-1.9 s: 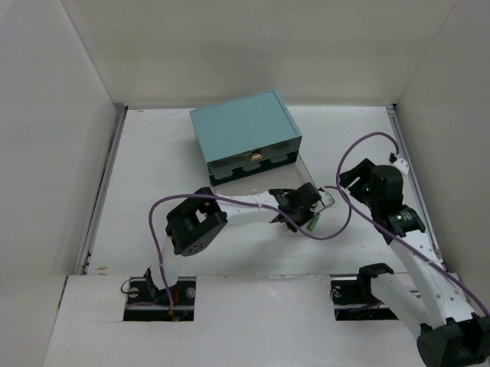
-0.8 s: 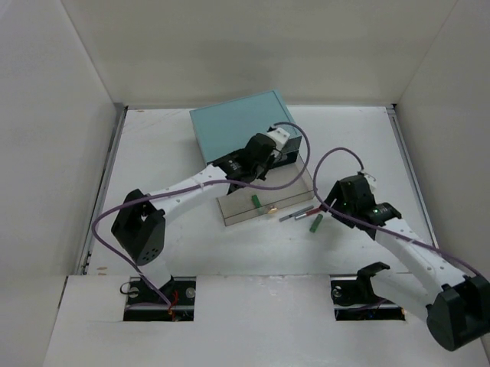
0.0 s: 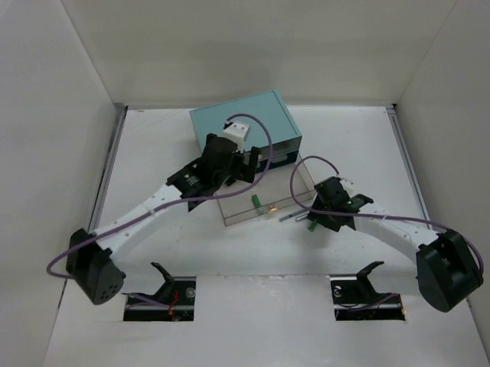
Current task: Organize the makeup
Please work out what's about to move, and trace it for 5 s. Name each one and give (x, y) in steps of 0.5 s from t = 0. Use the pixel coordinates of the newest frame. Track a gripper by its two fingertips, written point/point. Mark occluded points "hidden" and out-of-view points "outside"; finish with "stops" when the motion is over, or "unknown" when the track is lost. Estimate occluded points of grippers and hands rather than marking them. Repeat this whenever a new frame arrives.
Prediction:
black and silver makeup tube: (236, 177) (247, 189) (252, 194) (252, 194) hidden hidden (252, 194) (252, 194) hidden (252, 194) (252, 194)
green tube: (314, 223) hidden hidden (274, 188) hidden hidden (300, 193) (300, 193) hidden (300, 193) (300, 193)
red lip gloss with silver cap: (312, 213) (311, 210) (311, 209) (312, 210) (315, 215) (315, 219) hidden hidden hidden hidden (288, 195)
robot's left gripper: (228, 156)/(255, 165) (201, 159)/(230, 163) (201, 163)/(230, 167) (212, 171)/(240, 179) (286, 199)/(301, 216) (315, 220)/(324, 233) (316, 221)/(319, 226) (316, 224)/(317, 226) (314, 184)/(316, 186) (267, 174)/(270, 177) (258, 156)/(281, 171)
robot's right gripper: (311, 218)/(325, 224) (312, 217)/(317, 220) (289, 175)/(294, 176) (277, 173)/(294, 178) (335, 161)/(352, 172) (359, 168)/(376, 183) (366, 169)/(382, 184) (369, 168)/(385, 184) (370, 168)/(385, 184) (351, 173)/(368, 187) (317, 193)/(338, 202)

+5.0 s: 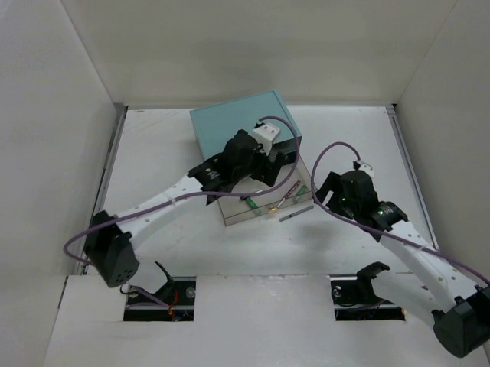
black and silver makeup tube: (252, 194) (252, 194) (252, 194) (252, 194) (252, 194) (252, 194) (252, 194) (252, 194) (250, 189) (245, 177) hidden
green tube: (253, 206) (253, 206) (253, 206) (253, 206) (253, 206) (253, 206) (253, 206) (253, 206) (251, 200) (245, 186) hidden
thin grey makeup pencil: (296, 213) (296, 213) (296, 213) (297, 214) (301, 216) (304, 214) (286, 189) (277, 193) hidden hidden hidden
clear drawer with gold knob: (264, 190) (264, 190) (264, 190) (264, 190) (264, 190) (264, 190) (264, 190) (264, 190) (262, 185) (256, 170) (250, 152)
robot's left gripper: (256, 154)/(280, 169) (211, 139)/(238, 143) (207, 143)/(234, 145) (201, 141)/(228, 143) (191, 140)/(218, 141) (190, 141)/(217, 141) (191, 146)/(216, 143) (188, 142)/(204, 134) (201, 136)/(203, 135) stops
robot's right gripper: (315, 195)/(335, 204) (297, 210)/(315, 218) (300, 203)/(315, 214) (300, 207)/(305, 211) (303, 213)/(305, 214) (311, 205)/(313, 206) (288, 180)/(290, 181) (279, 169)/(298, 178) (266, 212)/(284, 209) (256, 200)/(264, 198) (249, 163)/(262, 163)

